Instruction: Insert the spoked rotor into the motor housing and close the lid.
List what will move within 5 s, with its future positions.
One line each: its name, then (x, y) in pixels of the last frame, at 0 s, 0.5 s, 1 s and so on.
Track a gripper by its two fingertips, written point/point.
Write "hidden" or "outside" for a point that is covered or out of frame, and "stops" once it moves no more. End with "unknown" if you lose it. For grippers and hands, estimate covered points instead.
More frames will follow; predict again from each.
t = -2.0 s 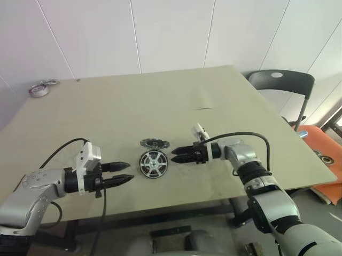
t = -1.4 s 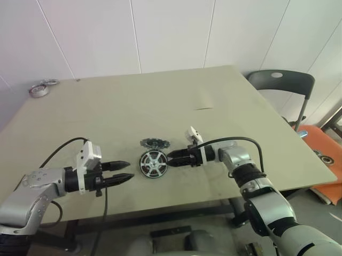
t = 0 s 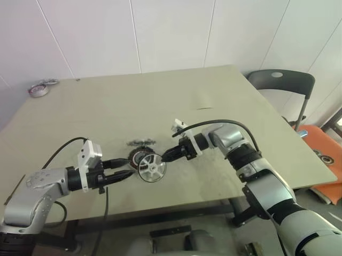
silver spoked rotor: (152, 168) (148, 170) (144, 168) (144, 166) (144, 164) (146, 166) (147, 167) (145, 165) (136, 156) (134, 164) (134, 158)
motor housing with copper coils: (142, 159) (142, 159) (141, 159) (141, 159) (140, 159) (140, 159) (138, 159) (138, 159) (137, 159) (136, 158) (135, 156)
left gripper: (130, 161)/(135, 171) (128, 161)/(132, 173) (121, 157)/(125, 168) (117, 150)/(123, 161) (114, 143)/(120, 154) (122, 138)/(128, 147) (124, 135)/(131, 143) (125, 132)/(132, 141) (125, 132)/(131, 140) (122, 133)/(129, 140) (120, 132)/(128, 139)
right gripper: (162, 157)/(161, 161) (159, 159)/(158, 162) (155, 157)/(154, 160) (154, 155)/(154, 159) (154, 153)/(154, 157) (155, 155)/(155, 159) (157, 156)/(156, 160) (156, 154)/(155, 158) (148, 146)/(147, 149) (145, 154)/(145, 157) (144, 149)/(144, 153)

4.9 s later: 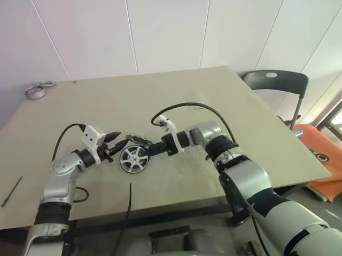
silver spoked rotor: (134, 159) (132, 151) (133, 150) (136, 162) (150, 166) (154, 166) stops
round motor lid with circuit board: (139, 141) (138, 134) (138, 134) (136, 137) (135, 138) (135, 138) (135, 138) (134, 140) (135, 139) (135, 137) (134, 135)
left gripper: (121, 132)/(129, 139) (116, 130)/(125, 136) (116, 129)/(125, 136) (118, 130)/(126, 137) (120, 134)/(127, 141) (116, 136)/(123, 144) (110, 139)/(118, 148) (108, 139)/(115, 146) (106, 137)/(114, 145) (111, 144)/(119, 151) (117, 152)/(124, 160)
right gripper: (145, 150)/(144, 154) (143, 146)/(142, 148) (143, 146)/(142, 148) (148, 152)/(146, 155) (160, 156)/(159, 161) (164, 157)/(162, 165) (152, 136)/(150, 146) (148, 146)/(147, 151) (132, 153)/(133, 157) (128, 149)/(128, 153) (125, 141)/(124, 145)

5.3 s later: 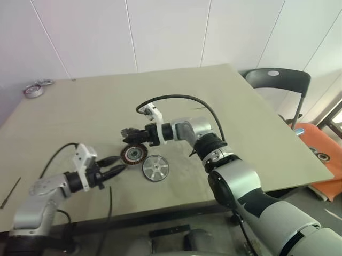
round motor lid with circuit board: (133, 134) (133, 134) (133, 134) (133, 134) (133, 134) (136, 132) (140, 131) (142, 131) stops
left gripper: (120, 157)/(127, 165) (128, 151)/(135, 158) (132, 146)/(139, 153) (134, 148)/(141, 155) (134, 149)/(140, 156) (134, 149)/(140, 156) (133, 149)/(139, 156) (132, 150)/(139, 157) (132, 151)/(138, 158) (131, 152)/(137, 159) (121, 149)/(127, 157)
right gripper: (124, 137)/(122, 141) (125, 137)/(123, 141) (126, 136)/(124, 141) (126, 136)/(125, 140) (127, 136)/(125, 140) (129, 130)/(129, 134) (135, 130)/(135, 133) (134, 127)/(134, 129) (129, 121)/(128, 123) (145, 127)/(143, 131) (159, 137)/(157, 143)

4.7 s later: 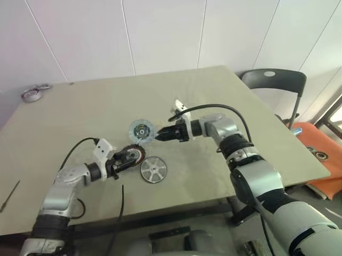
silver spoked rotor: (155, 169) (155, 169) (155, 169) (155, 169) (155, 169) (155, 168) (155, 167) (152, 162) (139, 156) (133, 150) (132, 148)
left gripper: (130, 152)/(136, 159) (115, 147)/(121, 156) (106, 156)/(113, 165) (107, 161)/(114, 170) (106, 161)/(114, 170) (107, 158)/(115, 167) (107, 157)/(115, 165) (108, 155)/(115, 163) (98, 157)/(105, 165) (88, 158)/(97, 167) (82, 156)/(92, 165)
right gripper: (157, 132)/(155, 138) (160, 140)/(159, 147) (168, 146)/(170, 157) (164, 154)/(168, 168) (161, 156)/(162, 172) (161, 157)/(162, 171) (161, 158)/(162, 167) (158, 152)/(159, 161) (143, 145)/(145, 154) (137, 143)/(138, 152) (136, 144)/(136, 152)

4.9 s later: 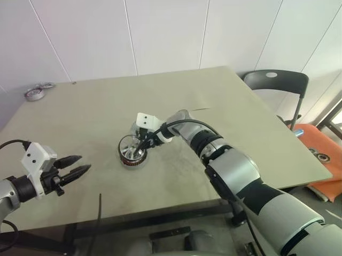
silver spoked rotor: (131, 148) (132, 151) (133, 153) (124, 158) (122, 158) (120, 159) (119, 159) (119, 159) (119, 159) (119, 159) (138, 180)
left gripper: (82, 156)/(91, 165) (83, 155)/(92, 163) (84, 155)/(94, 163) (87, 155)/(96, 164) (89, 156)/(98, 164) (89, 154)/(98, 163) (91, 155)/(100, 163) stops
right gripper: (136, 143)/(136, 151) (137, 146)/(136, 155) (138, 148)/(137, 157) (132, 148)/(131, 157) (132, 146)/(131, 155) (131, 132)/(129, 144) (145, 145)/(146, 157) (142, 145)/(148, 158) (140, 148)/(146, 159) (139, 153)/(146, 160) (140, 155)/(146, 161)

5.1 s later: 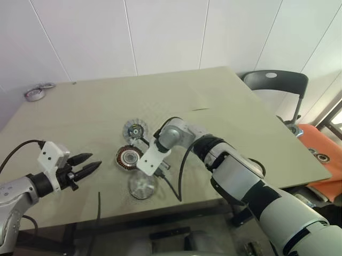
silver spoked rotor: (142, 185) (151, 188) (149, 186) (150, 188) stops
motor housing with copper coils: (129, 158) (131, 158) (143, 161) (138, 162) (136, 164) (134, 168) stops
round motor lid with circuit board: (136, 131) (137, 132) (145, 134) (143, 137) (138, 140) (126, 142) stops
left gripper: (93, 154)/(102, 162) (97, 153)/(105, 161) (98, 151)/(106, 159) (99, 149)/(107, 157) (99, 148)/(108, 156) (99, 149)/(108, 156) (100, 148)/(108, 155) (103, 149)/(111, 157) (108, 149)/(116, 158) (114, 149)/(121, 158) (116, 149)/(123, 158)
right gripper: (141, 155)/(146, 161) (142, 155)/(146, 161) (153, 156)/(157, 162) (148, 157)/(153, 162) (146, 157)/(151, 164) (146, 154)/(154, 162) (156, 139)/(161, 146) (165, 138)/(168, 143) (167, 160)/(173, 168) (164, 169)/(171, 176) (159, 169)/(166, 176)

